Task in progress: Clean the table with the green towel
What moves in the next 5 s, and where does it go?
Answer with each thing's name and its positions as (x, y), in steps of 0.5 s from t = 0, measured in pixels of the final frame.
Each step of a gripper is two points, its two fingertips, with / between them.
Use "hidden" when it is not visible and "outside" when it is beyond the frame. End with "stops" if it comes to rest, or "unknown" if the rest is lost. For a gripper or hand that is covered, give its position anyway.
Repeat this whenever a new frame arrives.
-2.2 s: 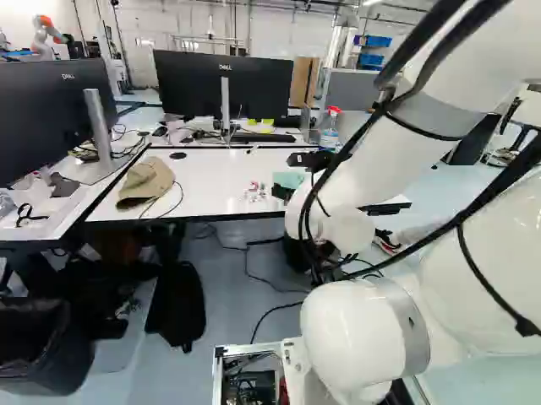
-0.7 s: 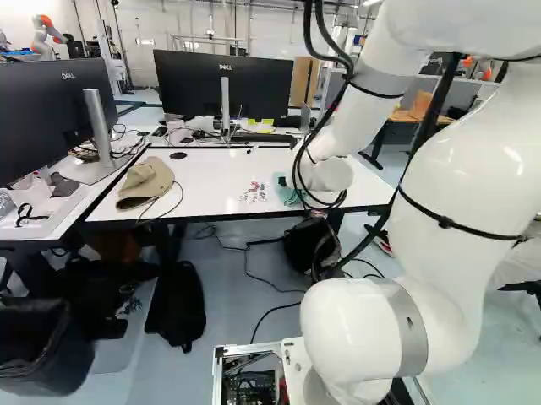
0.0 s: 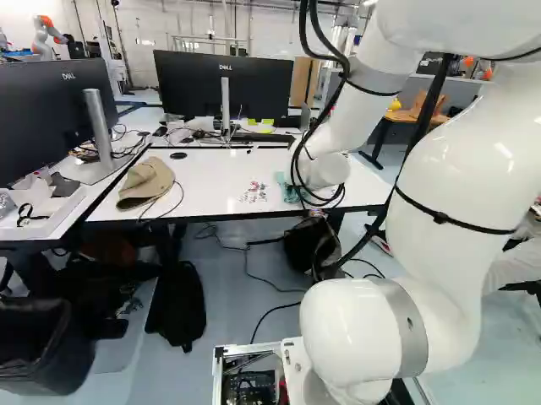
green towel: (293, 186) (294, 186) (298, 182) (302, 178) (306, 175) (320, 175) (330, 175) (334, 177) (332, 184) (330, 189) (329, 193)
robot's right gripper: (288, 189)/(309, 190) (296, 189)/(300, 189) (298, 182)/(302, 182) (299, 173)/(303, 174) (303, 168)/(307, 168) (315, 168)/(320, 169) (327, 168)/(332, 169) (329, 171)/(334, 172) (328, 180)/(332, 181) (327, 187)/(331, 188) (326, 195)/(331, 195)

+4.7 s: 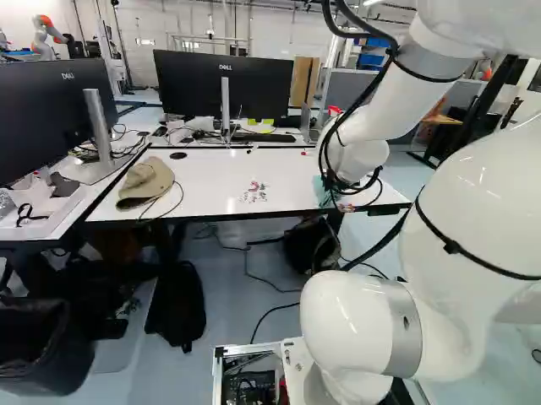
green towel: (330, 192) (329, 194) (331, 195) (336, 196) (347, 193) (349, 187) (345, 181) (338, 178) (330, 179) (328, 186) (330, 191)
robot's right gripper: (327, 190)/(331, 191) (326, 197)/(330, 198) (327, 199)/(331, 199) (340, 200)/(344, 201) (350, 197)/(355, 199) (351, 191)/(355, 192) (347, 184)/(351, 185) (337, 180)/(341, 181) (329, 182)/(333, 183) (327, 188)/(331, 189) (331, 195)/(335, 196)

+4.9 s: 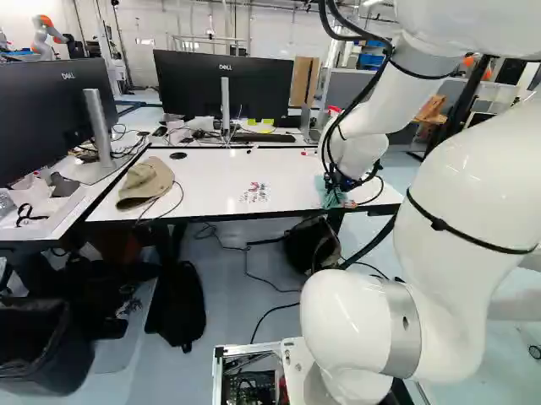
green towel: (330, 192) (330, 189) (331, 186) (327, 181) (320, 179) (316, 185) (319, 186) (322, 187) (325, 188) (316, 186) (305, 186)
robot's right gripper: (329, 194)/(333, 195) (338, 195)/(343, 196) (334, 188)/(338, 189) (329, 182)/(333, 183) (319, 181)/(323, 182) (316, 186)/(320, 187) (323, 193)/(327, 193) (333, 196)/(337, 197) (327, 187)/(331, 188) (315, 182)/(319, 183) (302, 183)/(307, 183)

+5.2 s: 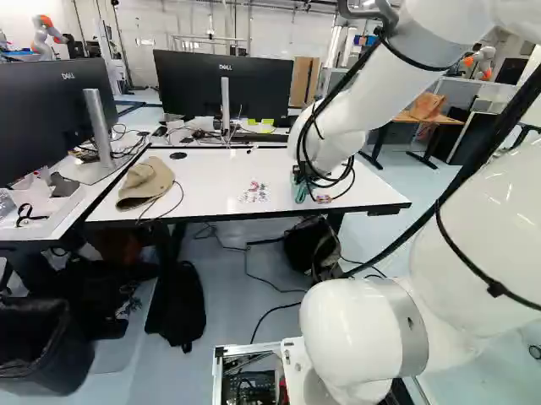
green towel: (300, 186) (296, 186) (290, 180) (280, 177) (266, 176) (255, 177) (255, 180) (253, 184) (253, 188) (254, 191) (254, 194)
robot's right gripper: (297, 184)/(302, 184) (292, 184)/(296, 184) (290, 181)/(295, 181) (279, 172)/(283, 172) (265, 172)/(270, 172) (253, 174)/(258, 173) (253, 176)/(258, 175) (253, 184)/(258, 183) (253, 185)/(258, 184) (254, 189)/(259, 189) (255, 194)/(260, 193)

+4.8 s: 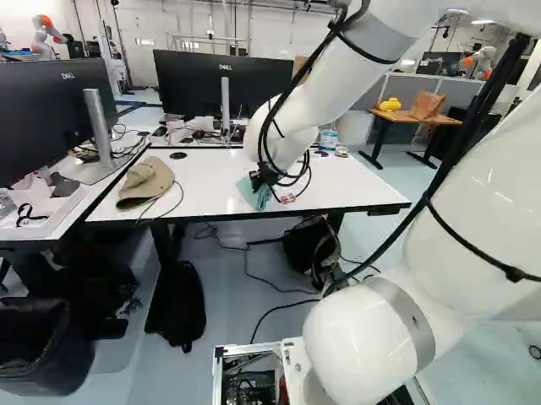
green towel: (254, 192) (255, 196) (256, 197) (255, 197) (256, 197) (260, 193) (265, 186) (261, 181) (253, 180) (243, 184) (238, 190)
robot's right gripper: (255, 192)/(259, 191) (256, 196)/(260, 196) (257, 199)/(261, 198) (257, 201)/(261, 200) (257, 203)/(261, 202) (263, 196)/(267, 196) (269, 190)/(273, 189) (264, 183)/(268, 183) (252, 182)/(256, 182) (242, 186)/(246, 186) (238, 193)/(242, 192)

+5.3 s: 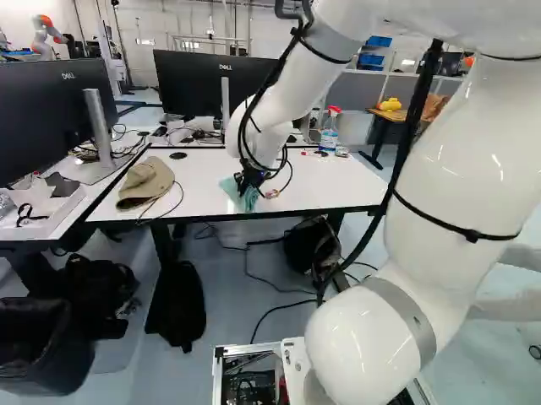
green towel: (239, 193) (250, 196) (263, 195) (269, 191) (268, 185) (260, 183) (249, 185) (238, 187) (235, 191) (243, 193) (251, 195)
robot's right gripper: (242, 197)/(246, 196) (255, 201)/(259, 200) (269, 200)/(273, 200) (275, 194)/(279, 194) (273, 187)/(278, 187) (263, 184)/(267, 184) (251, 185)/(255, 184) (240, 189)/(244, 188) (233, 195)/(237, 194) (241, 200)/(246, 199) (255, 200)/(259, 199)

